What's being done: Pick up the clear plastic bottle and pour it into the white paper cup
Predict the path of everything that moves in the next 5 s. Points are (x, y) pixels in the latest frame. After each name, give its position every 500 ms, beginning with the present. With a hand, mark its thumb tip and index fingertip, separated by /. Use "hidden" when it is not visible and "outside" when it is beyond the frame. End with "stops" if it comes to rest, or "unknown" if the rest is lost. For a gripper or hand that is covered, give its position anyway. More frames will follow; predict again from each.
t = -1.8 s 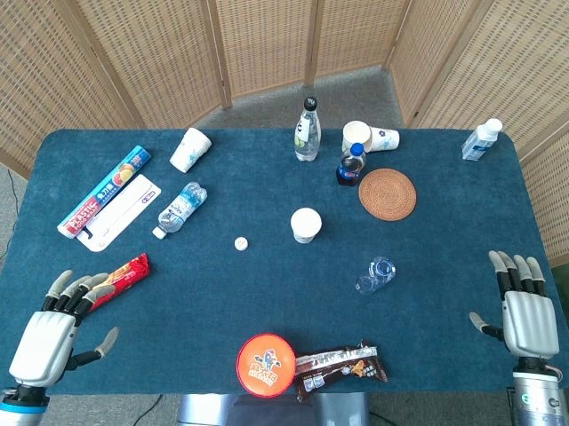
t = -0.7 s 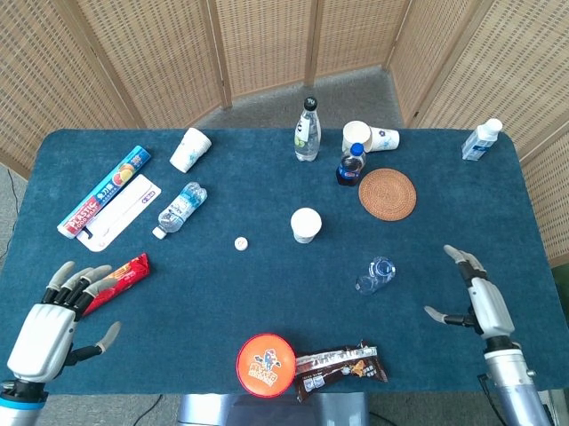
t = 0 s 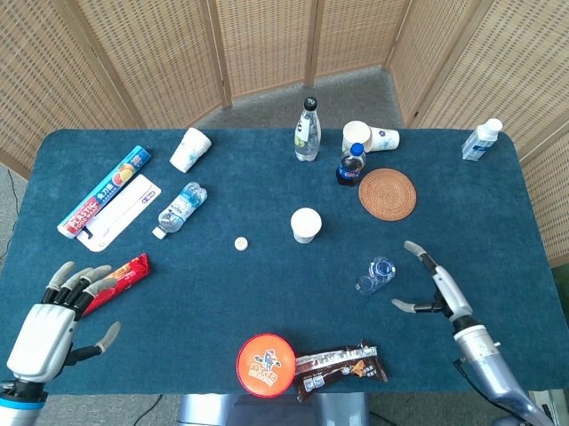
clear uncapped plastic bottle: (375, 276) (375, 276) (376, 277) (376, 280) (376, 276) (375, 260) (367, 240) (359, 227) (359, 220) (358, 215) (354, 212)
left robot hand: (118, 323)/(116, 281) (113, 324)/(111, 282) (108, 324)/(106, 283) (108, 324)/(105, 282) (113, 323)/(110, 281) (114, 323)/(111, 281) (113, 324)/(110, 282) (110, 325)/(108, 283) (109, 327)/(106, 284) stops
right robot hand: (393, 301)/(405, 243) (379, 299)/(388, 243) (369, 294)/(376, 250) (368, 288)/(374, 262) (367, 285)/(373, 257) (366, 271)/(374, 241) (359, 252)/(367, 221) (350, 239)/(358, 209) (351, 230)/(356, 202) (353, 225)/(357, 198) (351, 223)/(354, 195)

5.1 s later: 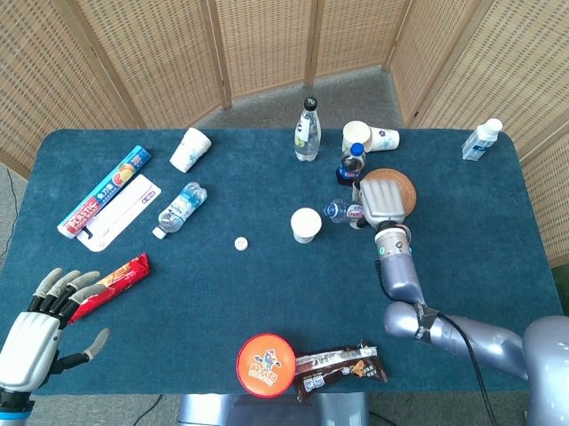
clear uncapped plastic bottle: (353, 212) (351, 208) (346, 210) (347, 209) (350, 206) (358, 202) (359, 201) (357, 203) (353, 210) (352, 211) (371, 208)
right robot hand: (350, 223)/(353, 194) (349, 219)/(351, 191) (342, 221)/(342, 192) (339, 223)/(336, 193) (339, 222)/(336, 192) (343, 220)/(340, 189) (343, 221)/(339, 190) (340, 223)/(335, 193) (342, 225)/(340, 195) (345, 223)/(348, 194) (361, 217)/(373, 191)

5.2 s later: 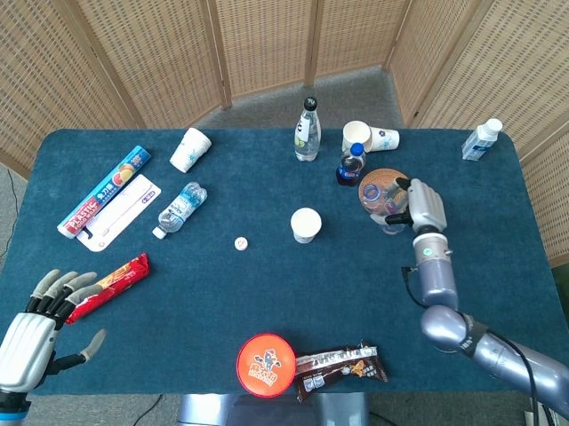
clear uncapped plastic bottle: (382, 208) (404, 214) (420, 221) (420, 227) (414, 232) (408, 236) (406, 241) stops
right robot hand: (371, 216)/(386, 191) (394, 221)/(411, 193) (408, 227)/(426, 201) (409, 233)/(425, 208) (404, 238)/(420, 214) (398, 242)/(414, 218) (398, 247)/(412, 222) (400, 249)/(410, 221) (400, 251)/(407, 219) (402, 252)/(409, 218) (413, 255)/(419, 220)

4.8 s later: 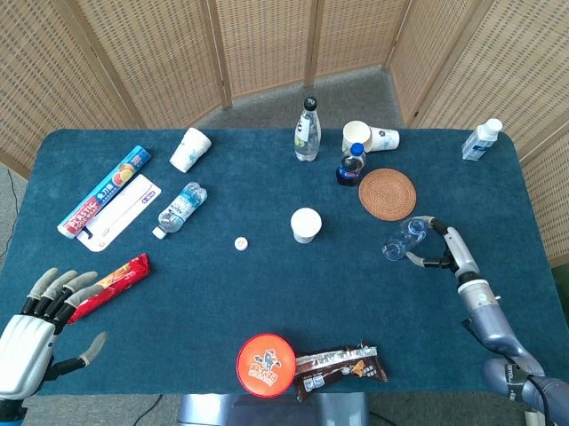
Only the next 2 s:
left robot hand: (105, 333)/(102, 288) (107, 331)/(104, 286) (108, 330)/(105, 285) (102, 334)/(99, 289) (91, 342)/(86, 297)
right robot hand: (406, 253)/(413, 218) (423, 257)/(429, 223) (444, 264)/(450, 229) (478, 278)/(485, 241) (510, 305)/(520, 266)

